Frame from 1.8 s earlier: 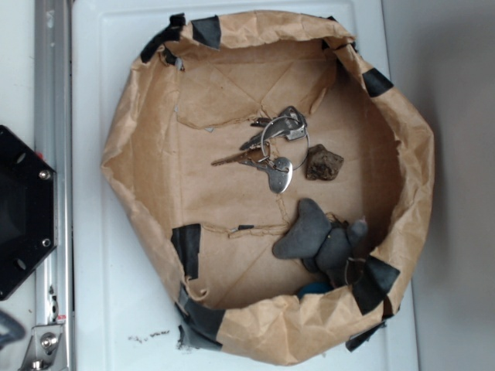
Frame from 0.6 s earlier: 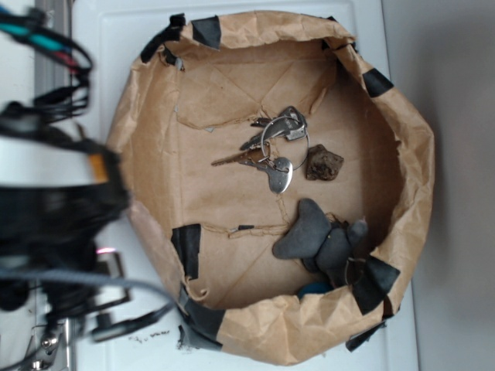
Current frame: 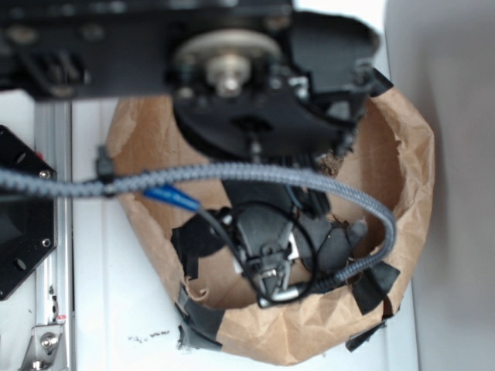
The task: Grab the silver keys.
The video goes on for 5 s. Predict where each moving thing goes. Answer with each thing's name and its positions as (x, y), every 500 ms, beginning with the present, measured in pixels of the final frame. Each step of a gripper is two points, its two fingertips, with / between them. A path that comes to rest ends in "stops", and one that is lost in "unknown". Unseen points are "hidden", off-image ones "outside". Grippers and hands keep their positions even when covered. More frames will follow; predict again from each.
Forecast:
robot's right gripper: (229, 148)/(251, 249) (229, 148)/(251, 249) (253, 136)/(282, 217) (247, 133)/(286, 199) (245, 123)/(296, 172) (238, 119)/(294, 164) (238, 119)/(294, 164) (250, 122)/(301, 166) (251, 127)/(302, 167) (244, 124)/(295, 164) (250, 111)/(300, 153)

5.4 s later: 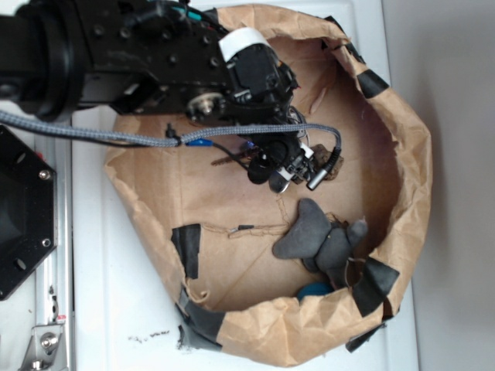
brown rock: (324, 163) (324, 163) (324, 163) (324, 163) (326, 162) (332, 159) (336, 158) stops
robot's right gripper: (251, 121)/(292, 158) (268, 130)/(284, 145) (270, 131)/(283, 142) (265, 121)/(285, 139) (254, 116)/(297, 154) (260, 115)/(306, 159) (255, 125)/(299, 169) (259, 140)/(281, 164) (262, 142)/(274, 155) (266, 133)/(278, 146) (270, 134)/(283, 145)

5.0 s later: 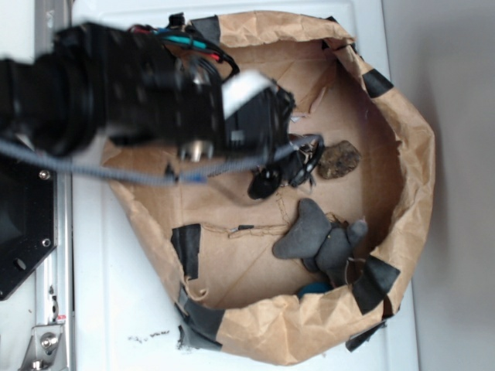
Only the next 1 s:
robot's right gripper: (270, 134)/(283, 145) (266, 89)/(282, 101) (227, 85)/(247, 99)

